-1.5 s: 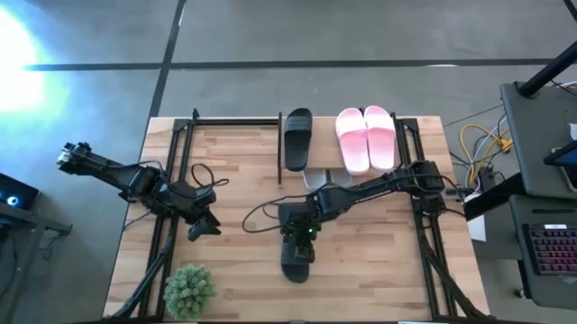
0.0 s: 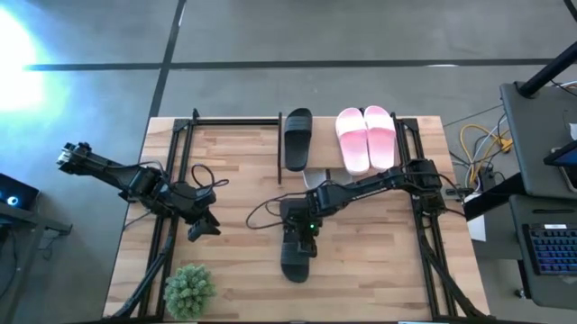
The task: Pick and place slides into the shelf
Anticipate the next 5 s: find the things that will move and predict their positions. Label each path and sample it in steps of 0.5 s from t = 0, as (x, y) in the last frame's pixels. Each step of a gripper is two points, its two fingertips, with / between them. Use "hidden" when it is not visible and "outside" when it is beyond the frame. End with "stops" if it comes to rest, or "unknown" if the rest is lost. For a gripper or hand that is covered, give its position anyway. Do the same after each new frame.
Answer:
black slide sandal: (295, 245) (307, 241) (320, 238) (323, 233) (322, 230) (325, 231) (323, 231) stops
robot's right gripper: (300, 254)/(300, 245) (302, 256)/(302, 252) (312, 251)/(312, 251) (331, 249)/(331, 249) (313, 230)/(313, 229) (313, 232)/(313, 232) (308, 236)/(309, 237) (320, 239)/(330, 240) (323, 247)/(323, 234) (326, 231)/(322, 221) (317, 238)/(313, 228)

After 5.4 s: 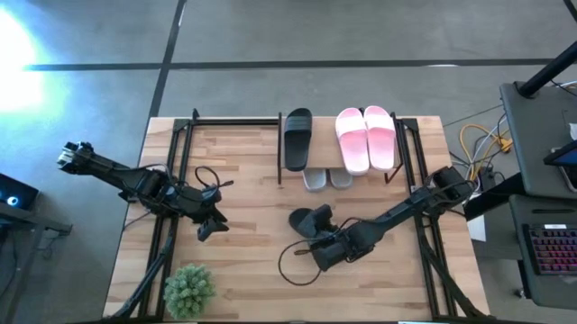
black slide sandal: (320, 232) (320, 234) (331, 174) (320, 128) (321, 131) (327, 135) (333, 139) stops
robot's left gripper: (227, 222)/(229, 229) (227, 222)/(229, 229) (232, 217)/(234, 224) (237, 201)/(240, 207) (237, 195)/(241, 201) (237, 195)/(240, 201) (237, 195)/(240, 201) (237, 195)/(240, 202) (237, 196)/(240, 202) (237, 196)/(240, 202) (246, 191)/(248, 197)
robot's right gripper: (314, 232)/(312, 224) (314, 224)/(314, 224) (339, 160)/(339, 160) (328, 112)/(328, 112) (324, 116)/(324, 116) (330, 116)/(330, 116) (331, 130)/(331, 130) (331, 130)/(332, 127) (339, 134)/(341, 129) (338, 147)/(341, 141) (343, 159)/(344, 153)

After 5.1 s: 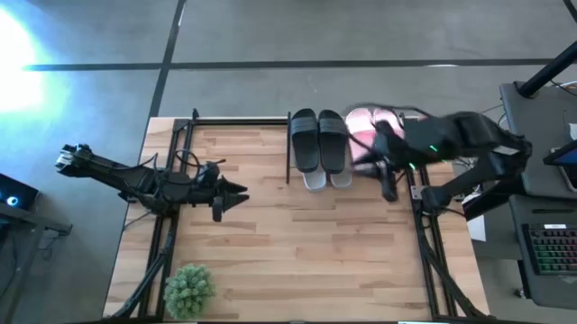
robot's left gripper: (247, 189)/(248, 195) (257, 176)/(258, 183) (241, 159)/(241, 166) (221, 164)/(220, 171) (225, 173)/(225, 178) (229, 176)/(231, 181) (231, 179)/(233, 184) stops
robot's right gripper: (350, 169)/(350, 163) (354, 201)/(353, 196) (384, 184)/(383, 180) (397, 171)/(397, 168) (384, 175)/(384, 173) (377, 179)/(378, 176) stops

